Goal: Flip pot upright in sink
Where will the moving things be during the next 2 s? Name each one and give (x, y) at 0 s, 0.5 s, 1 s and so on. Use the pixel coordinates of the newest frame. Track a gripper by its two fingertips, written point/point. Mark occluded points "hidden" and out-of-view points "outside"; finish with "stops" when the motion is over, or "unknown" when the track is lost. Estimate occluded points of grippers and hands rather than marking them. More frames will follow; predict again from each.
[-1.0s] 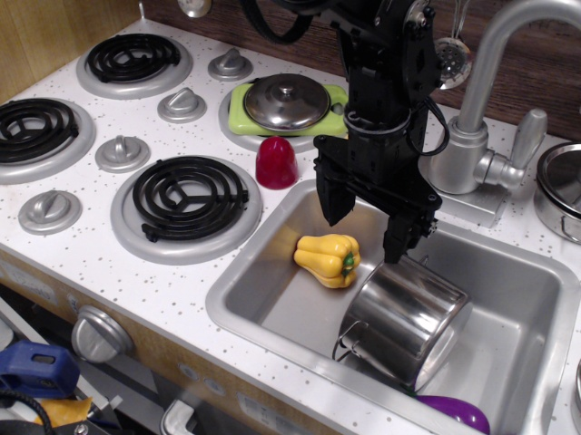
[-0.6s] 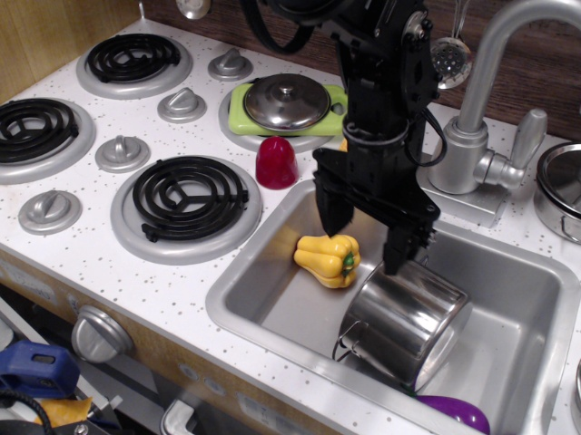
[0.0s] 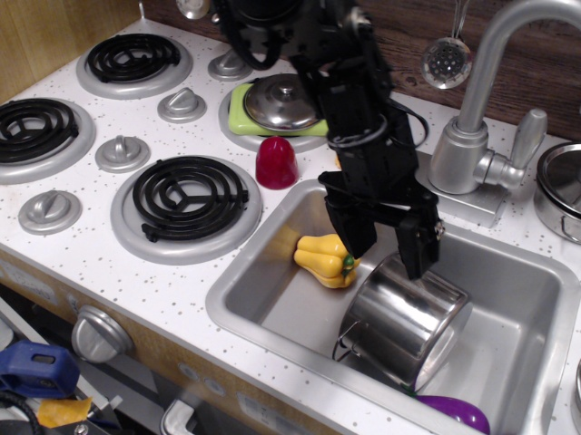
stainless steel pot: (405, 322) (406, 321) (410, 319) (424, 324) (365, 295)
black robot gripper: (358, 256)/(415, 277) (363, 271)/(420, 278) (381, 285)/(445, 287) (426, 302)/(446, 306) (399, 287)/(411, 295)

